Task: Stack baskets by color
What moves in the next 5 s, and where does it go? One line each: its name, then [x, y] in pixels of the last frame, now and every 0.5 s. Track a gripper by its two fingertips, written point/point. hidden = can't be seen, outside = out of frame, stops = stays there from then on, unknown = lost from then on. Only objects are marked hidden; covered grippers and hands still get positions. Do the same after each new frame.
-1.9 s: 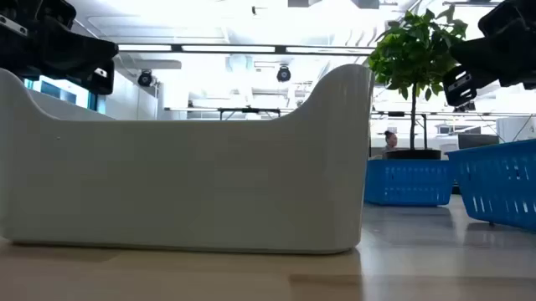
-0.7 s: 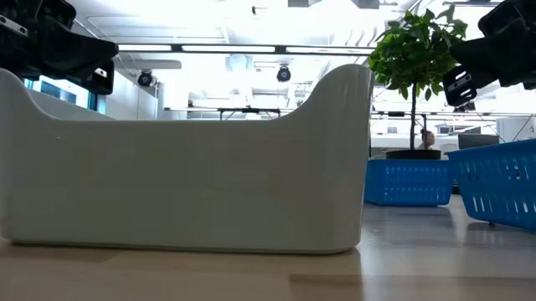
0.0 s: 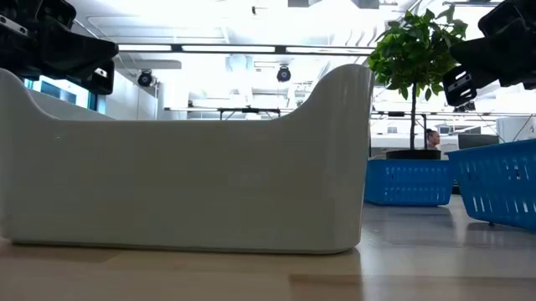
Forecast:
robot's right gripper: [454, 70]/[454, 70] [454, 70]/[454, 70] [454, 70]/[454, 70] [447, 73]/[447, 73] outside [403, 37]/[403, 45] [385, 98]/[403, 113] [398, 117]/[415, 132] [445, 60]/[438, 95] [469, 59]/[454, 94] [508, 132]/[476, 154]

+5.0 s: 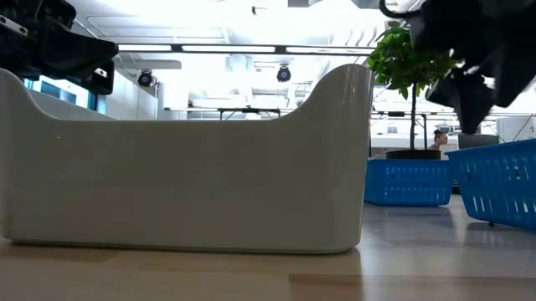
blue plastic basket: [513, 184] [513, 184] [508, 184] [504, 181] [494, 130] [472, 72] [447, 33] [414, 8] [380, 6] [400, 77] [402, 123]
robot's right gripper: [508, 132]/[476, 154] [506, 188]/[473, 193] [501, 208]/[485, 209] [490, 203]/[489, 203] [469, 169]/[469, 169] [443, 125]/[443, 125] [424, 63]/[424, 63] [395, 42]/[395, 42] [367, 32]/[367, 32] [373, 90]/[373, 90] [366, 134]/[366, 134]

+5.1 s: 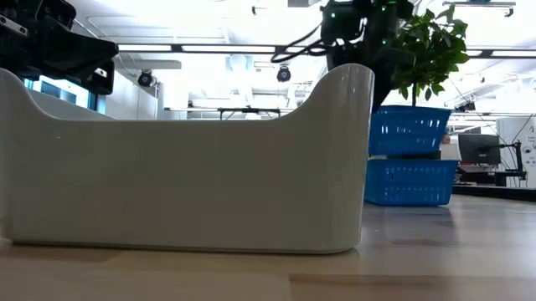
blue plastic basket: [400, 130] [400, 145] [415, 166] [420, 168] [420, 175] stops
robot's right gripper: [366, 136]/[366, 136] [373, 148]/[373, 148] [386, 168]/[386, 168] [386, 169]/[386, 169] [373, 150]/[369, 153] [374, 110]/[375, 119] [375, 63]/[378, 75] [365, 52]/[367, 70] [366, 36]/[365, 60] [370, 43]/[368, 65] [377, 60]/[376, 62]

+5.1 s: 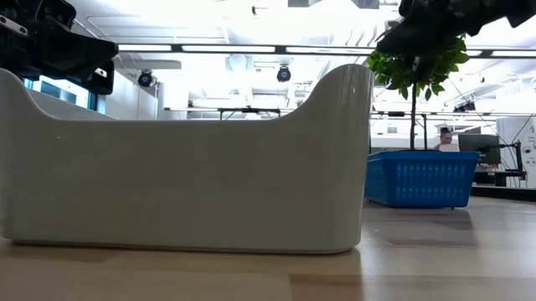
robot's left gripper: [115, 48]/[115, 48] [116, 37]/[116, 37] [118, 39]/[118, 39] [124, 22]/[124, 22] outside outside [179, 2]/outside outside [137, 98]/[148, 95] [126, 139]/[130, 142] [128, 160]/[131, 163]
robot's right gripper: [380, 61]/[380, 62] [399, 42]/[399, 42] [399, 29]/[399, 29] [401, 35]/[401, 35] stops

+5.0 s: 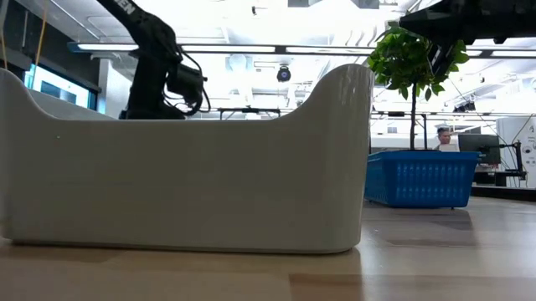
blue plastic basket: hidden hidden hidden hidden hidden hidden [126, 146] [146, 105] [160, 81] [154, 124] [156, 124]
robot's left gripper: [128, 160]/[131, 163] [136, 166]/[139, 170] [134, 167]/[136, 168] [132, 166]/[135, 169] [132, 165]/[136, 169] [128, 151]/[128, 151] [135, 102]/[135, 102] [157, 65]/[157, 65] [194, 17]/[194, 17] outside [190, 26]/[188, 18]
robot's right gripper: [401, 37]/[401, 37] [401, 37]/[401, 37] [401, 37]/[401, 37] [401, 37]/[401, 37] [401, 37]/[401, 37] [402, 34]/[402, 34] [402, 32]/[402, 32] [403, 23]/[403, 23] stops

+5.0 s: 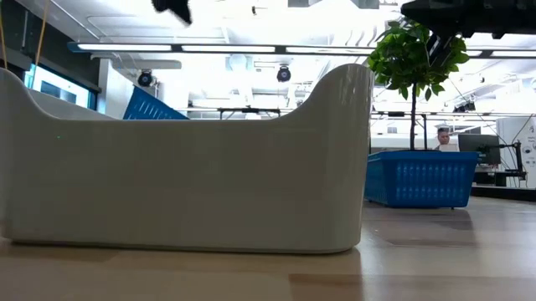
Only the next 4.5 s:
blue plastic basket: [420, 176] [420, 176] [420, 176] [420, 176] [420, 176] [420, 176] [420, 176] [420, 176] [415, 177] [401, 177]
blue plastic basket: [418, 183] [418, 183] [418, 183] [418, 183] [418, 183] [418, 183] [418, 183] [418, 183] [414, 183] [400, 183]
blue plastic basket: [156, 124] [156, 124] [155, 123] [181, 99] [225, 59] [270, 18] [320, 25] [403, 64] [397, 122] [393, 140]
robot's left gripper: [190, 26]/[188, 18] [172, 89]/[150, 76] [166, 124]/[149, 121] [169, 73]/[169, 73] outside outside outside [418, 26]/[418, 26] [403, 102]/[403, 102] [401, 117]/[402, 118]
robot's right gripper: [403, 24]/[403, 24] [403, 27]/[403, 27] [403, 29]/[403, 29] [403, 22]/[403, 22] outside outside outside outside outside outside

